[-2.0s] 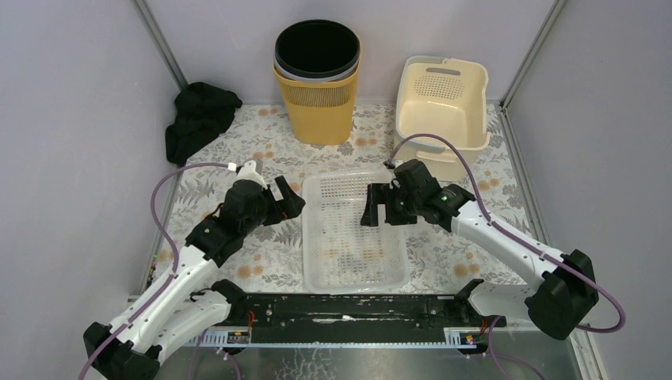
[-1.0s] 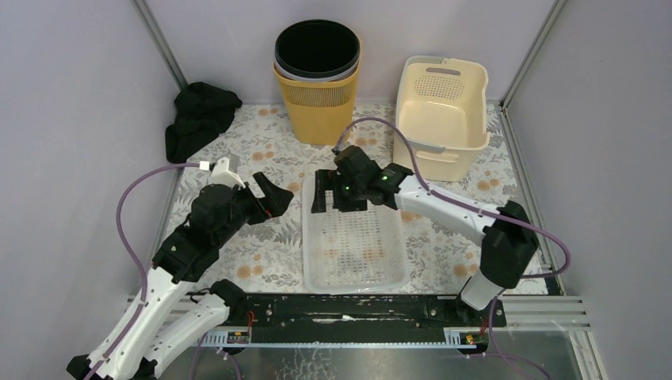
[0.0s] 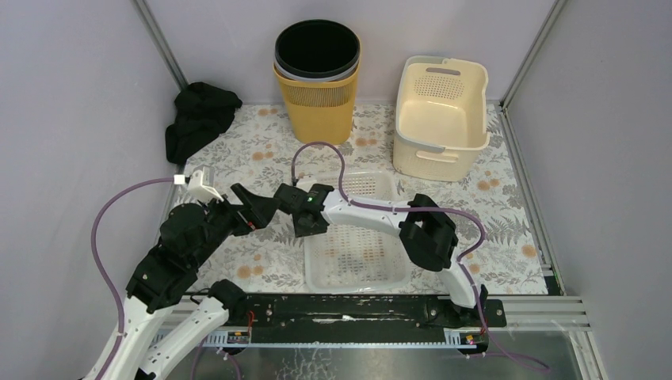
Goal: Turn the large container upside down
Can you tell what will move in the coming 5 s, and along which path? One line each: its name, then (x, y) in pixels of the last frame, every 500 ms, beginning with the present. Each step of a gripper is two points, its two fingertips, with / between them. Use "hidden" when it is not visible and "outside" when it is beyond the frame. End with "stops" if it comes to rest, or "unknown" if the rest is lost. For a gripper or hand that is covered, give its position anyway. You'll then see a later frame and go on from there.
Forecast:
white perforated tray basket: (356, 231) (363, 224) (337, 220) (313, 218) (308, 215) (310, 212) (303, 208) (293, 206) (279, 206) (276, 210) (277, 216)
robot's right gripper: (304, 233)/(316, 231) (315, 229)/(319, 228) (287, 213)/(292, 213) (279, 199)/(282, 200) (281, 191)/(284, 193) (291, 189)/(294, 190) (293, 184)/(295, 186) (286, 170)/(287, 173) (277, 169)/(277, 172) (289, 179)/(288, 183) (300, 187)/(301, 198)

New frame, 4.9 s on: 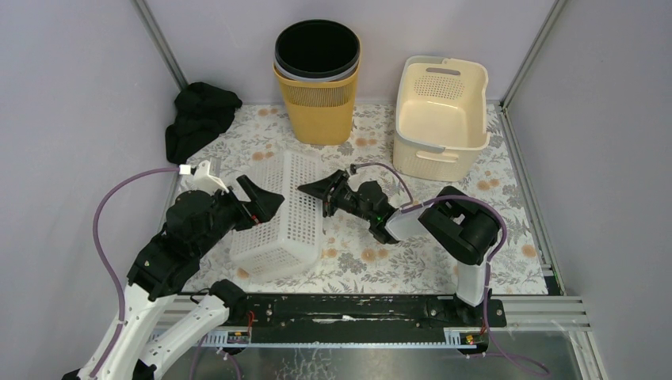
white perforated tray basket: (277, 216) (278, 217) (278, 218) (279, 219) (280, 220) (281, 221) (280, 227) stops
robot's right gripper: (299, 186)/(300, 197) (303, 189)/(305, 201) (304, 192)/(307, 206) (306, 193)/(310, 207) (307, 195)/(312, 209) (309, 196)/(315, 209) (315, 208)/(326, 224) (317, 214)/(329, 230) (318, 215)/(329, 230) (327, 217)/(332, 222) (330, 223)/(331, 223)

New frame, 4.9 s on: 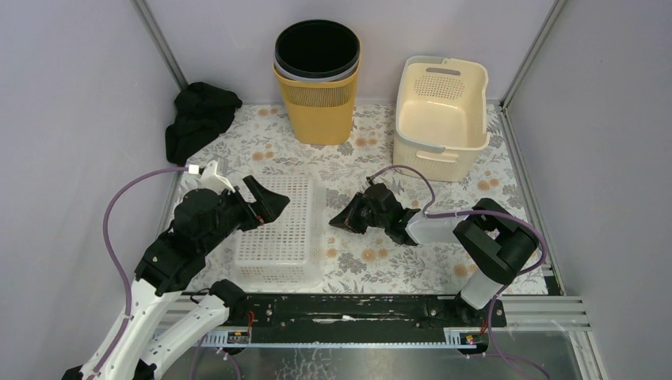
white perforated tray basket: (278, 230) (278, 230) (259, 228) (241, 225) (234, 224) (234, 224) (234, 224) (234, 224) (228, 219) (219, 213) (209, 207)
robot's left gripper: (263, 205)/(289, 198) (264, 205)/(289, 197) (265, 205)/(290, 198) (266, 208)/(292, 200) (269, 212)/(295, 203) (254, 231)/(282, 214) (240, 256)/(267, 234) (236, 257)/(261, 234) (231, 252)/(256, 229) (227, 242)/(249, 219) (222, 240)/(240, 216)
robot's right gripper: (331, 222)/(331, 222) (325, 224)/(325, 224) (302, 230)/(303, 231) (267, 207)/(268, 209) (291, 211)/(298, 218) (315, 220)/(323, 226) (321, 229)/(330, 235) (323, 229)/(331, 235) (327, 233)/(335, 239) stops

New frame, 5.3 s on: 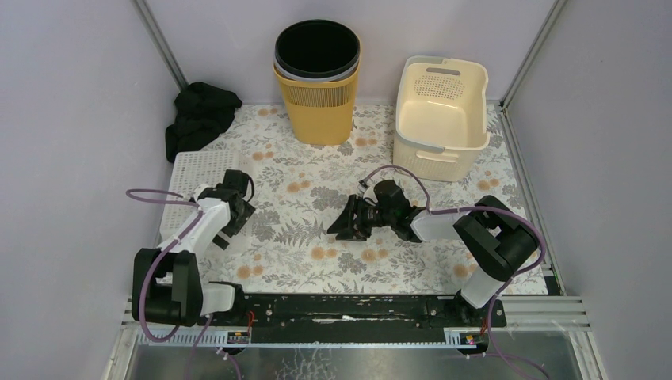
robot's left gripper: (222, 240)/(240, 216) (220, 238)/(236, 214) (219, 232)/(235, 207) (219, 231)/(235, 205) (232, 224)/(249, 197) (252, 202)/(270, 183) (266, 199)/(282, 185) (288, 203)/(307, 194) (310, 218)/(334, 216) (300, 221)/(324, 219) (300, 222)/(326, 219)
robot's right gripper: (328, 231)/(336, 237) (328, 232)/(337, 238) (329, 232)/(338, 238) (331, 234)/(339, 240) (332, 232)/(341, 238) (336, 226)/(355, 233) (355, 228)/(378, 233) (372, 182)/(401, 187) (385, 101)/(417, 108) (397, 116)/(425, 118) (395, 134)/(422, 134)

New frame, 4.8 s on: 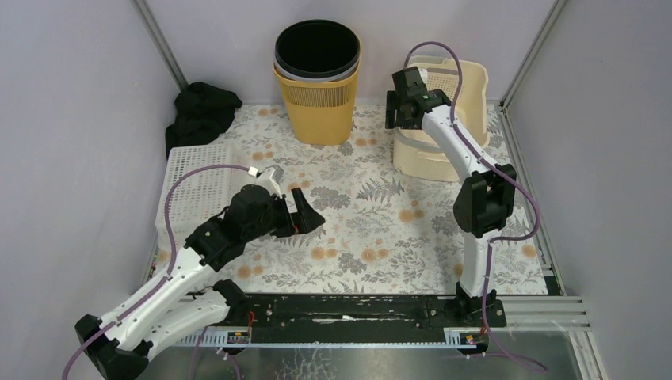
large cream laundry basket: (441, 119) (441, 119) (445, 126) (450, 146) (434, 166) (416, 176) (410, 180) stops
robot's right gripper: (396, 124)/(423, 126) (394, 140)/(419, 140) (399, 147)/(414, 147) (404, 169)/(411, 170) (387, 201)/(393, 201) (355, 222)/(371, 220) (345, 208)/(372, 205) (375, 177)/(401, 177) (354, 166)/(378, 165) (358, 174)/(370, 173) (358, 179)/(372, 178)

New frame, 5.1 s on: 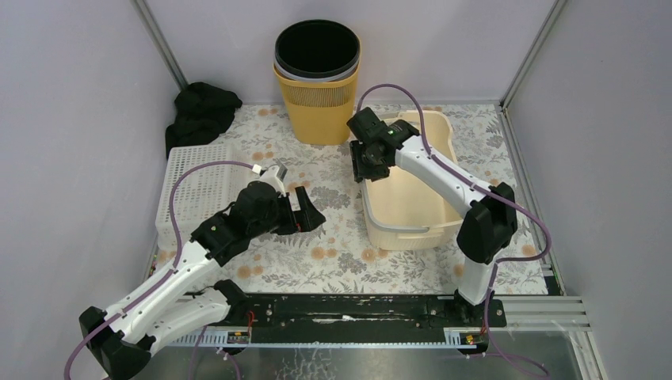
large cream laundry basket: (410, 181) (407, 181) (405, 181) (397, 182) (370, 185) (343, 189) (325, 192) (318, 197) (315, 204) stops
robot's left gripper: (299, 220)/(325, 218) (296, 221)/(322, 219) (293, 221)/(320, 219) (291, 220)/(318, 217) (284, 218)/(311, 214) (272, 210)/(300, 203) (263, 208)/(291, 201) (262, 208)/(290, 200) (264, 208)/(293, 200) (267, 208)/(296, 200) (268, 204)/(298, 197)
robot's right gripper: (359, 180)/(372, 179) (360, 184)/(368, 183) (363, 186)/(365, 186) (355, 181)/(358, 181) (338, 174)/(341, 174) (326, 177)/(328, 177) (322, 178)/(323, 179) (330, 185)/(330, 187) (336, 192)/(339, 196) (335, 195)/(347, 203) (332, 194)/(348, 202)

